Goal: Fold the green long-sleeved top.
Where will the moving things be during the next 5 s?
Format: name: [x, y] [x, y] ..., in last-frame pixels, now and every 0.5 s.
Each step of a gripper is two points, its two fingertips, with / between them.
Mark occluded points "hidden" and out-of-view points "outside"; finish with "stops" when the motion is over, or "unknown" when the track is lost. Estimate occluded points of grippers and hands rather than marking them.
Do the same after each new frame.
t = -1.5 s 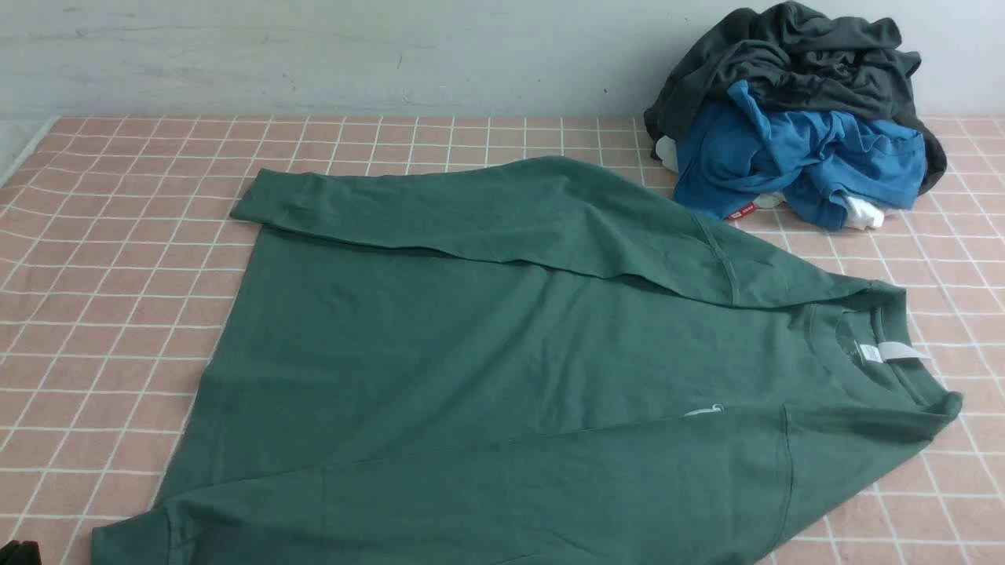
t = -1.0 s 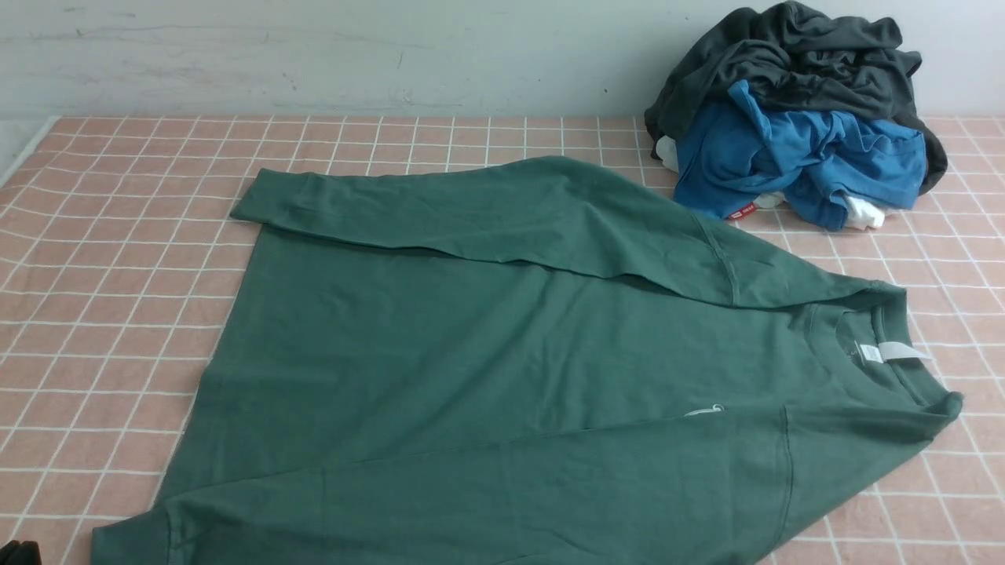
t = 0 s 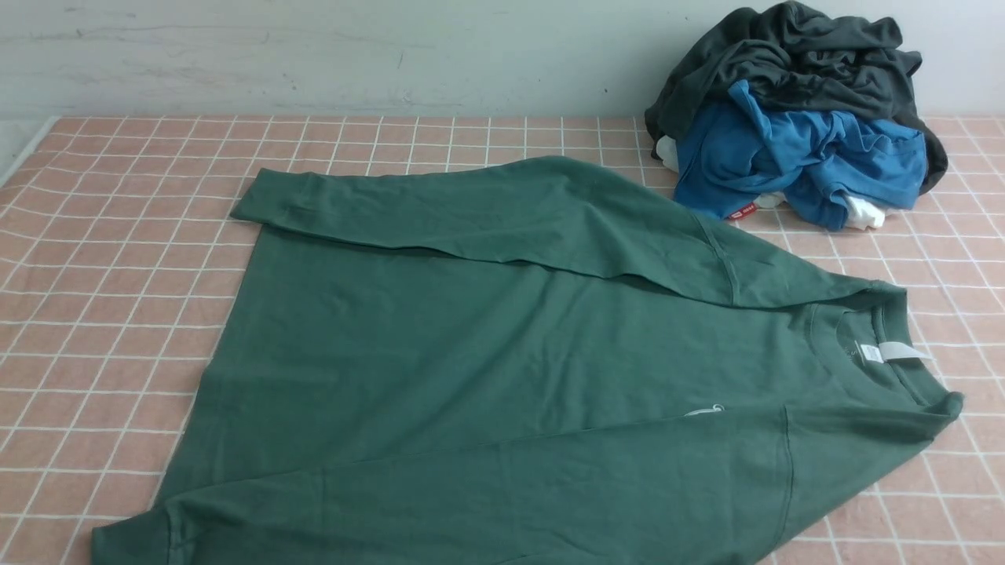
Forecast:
robot's left gripper: outside outside outside outside [4, 397]/[5, 397] [164, 502]/[175, 502] [176, 509]/[191, 511] [159, 445]/[162, 445] [238, 252]/[241, 253] [250, 207]/[288, 216] [263, 236]/[302, 244]
robot's right gripper: outside outside outside outside outside [821, 425]/[821, 425] [791, 435]/[791, 435] [791, 435]/[791, 435] [790, 435]/[790, 435] [784, 430]/[784, 430] [780, 390]/[794, 389]

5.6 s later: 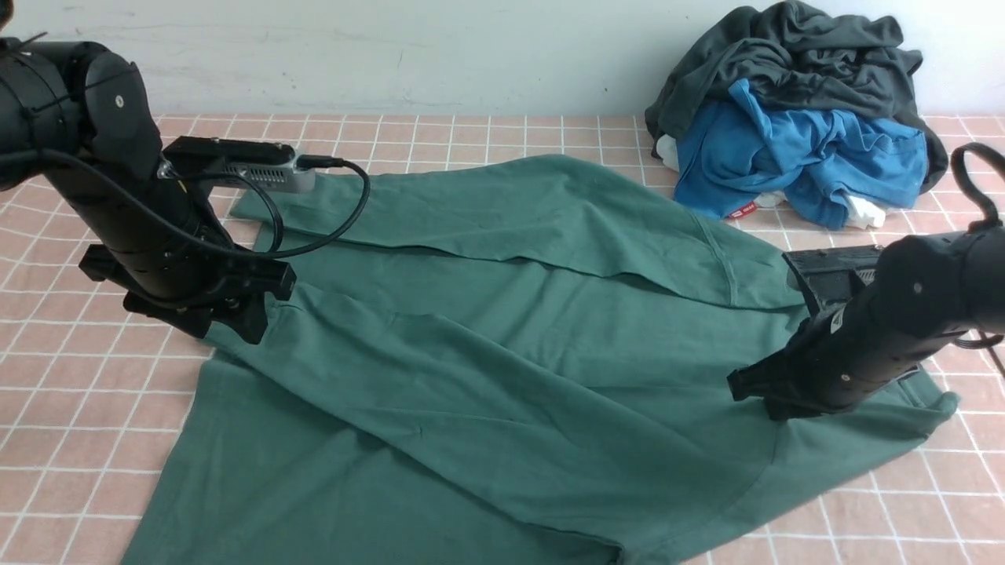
robot's left gripper: [213, 325]/[258, 330] [219, 327]/[263, 332] [250, 258]/[291, 261] [227, 199]/[276, 197] [255, 198]/[258, 198] [205, 209]/[205, 209] [215, 307]/[215, 307] [242, 310]/[243, 310] [218, 298]/[218, 298] [182, 311]/[192, 315] [138, 341]/[206, 371]
robot's right gripper: [777, 410]/[783, 410] [831, 402]/[833, 402] [837, 392]/[854, 388] [793, 388]/[831, 382] [748, 377]/[783, 372] [758, 355]/[793, 348] [756, 329]/[791, 321] [708, 293]/[739, 289] [749, 259]/[750, 259] [770, 254]/[778, 251] [732, 155]/[751, 153]

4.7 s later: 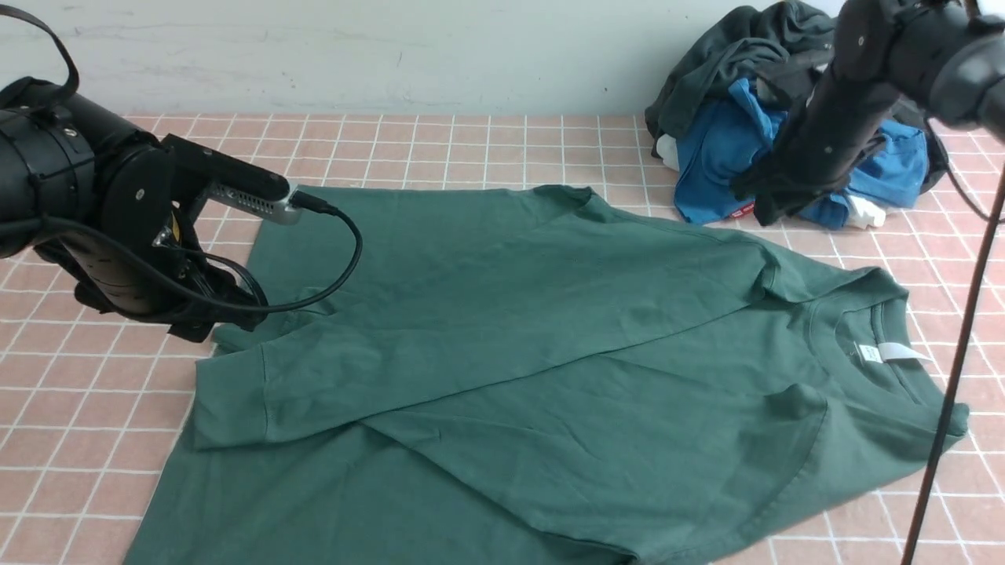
green long-sleeved top: [518, 388] [518, 388] [518, 388] [518, 388] [522, 384] [525, 381] [529, 381] [533, 384] [536, 386] [545, 327] [551, 295]
robot's left gripper: [156, 305]/[203, 322] [129, 507]/outside [201, 533]/outside outside outside [166, 542]/[166, 542] [156, 539]/[156, 539] [164, 541]/[164, 541] [166, 556]/[166, 556] [210, 216]/[211, 216] [310, 158]/[310, 158]
robot's right gripper: [761, 220]/[784, 212] [717, 182]/[723, 180] [688, 335]/[691, 333] [706, 337]/[708, 335] [697, 333]/[699, 331] [746, 238]/[747, 236] [803, 493]/[801, 449] [799, 537]/[782, 500] [810, 509]/[810, 507] [806, 300]/[807, 298] [759, 229]/[760, 227]

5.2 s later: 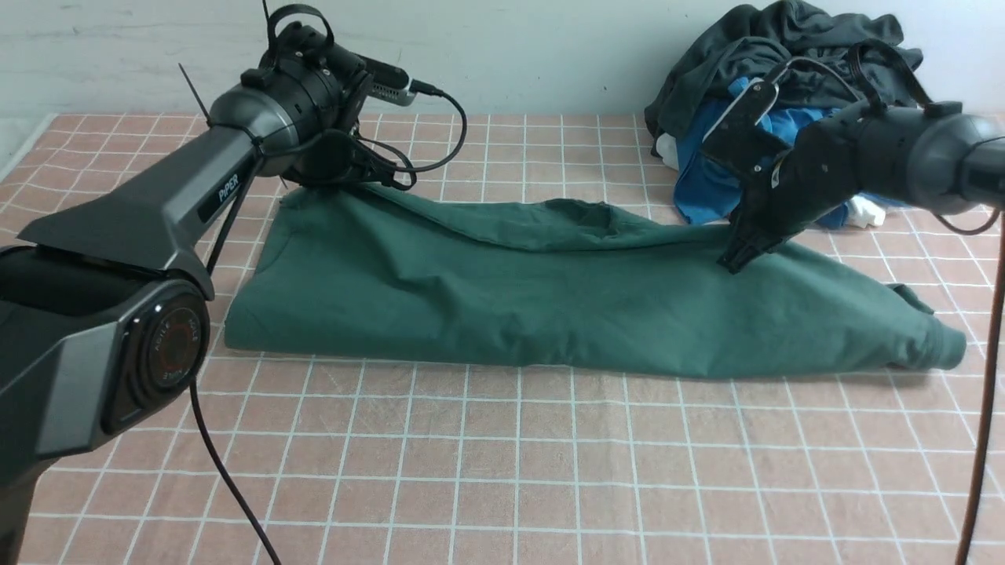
green long-sleeved top: [557, 289] [557, 289] [557, 286] [557, 286] [557, 286] [573, 285] [623, 282] [567, 277] [535, 289] [520, 293] [518, 293]
robot's left gripper: [315, 175]/[323, 177] [273, 128]/[316, 144] [341, 131]/[341, 131] [165, 161]/[165, 161] [65, 474]/[65, 474] [106, 461]/[106, 461] [118, 466]/[118, 466] [141, 464]/[141, 464] [147, 466]/[148, 466] [123, 418]/[123, 418] outside
robot's right gripper: [745, 233]/[754, 222] [708, 180]/[723, 175] [592, 214]/[592, 213] [772, 183]/[808, 176] [893, 340]/[951, 339] [875, 342]/[906, 345] outside [541, 148]/[544, 148] [362, 193]/[391, 188] [375, 312]/[384, 309] [433, 70]/[433, 69]

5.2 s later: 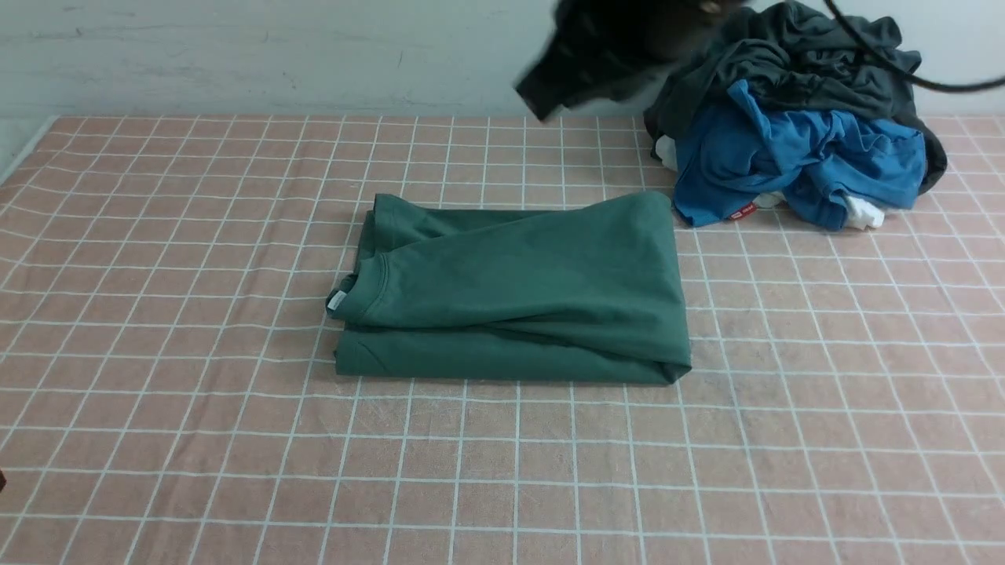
robot's left gripper: outside outside outside outside outside outside [44, 549]/[45, 549] outside stops
robot's right gripper: [558, 75]/[558, 75] [783, 428]/[783, 428] [951, 525]/[951, 525] outside outside stops

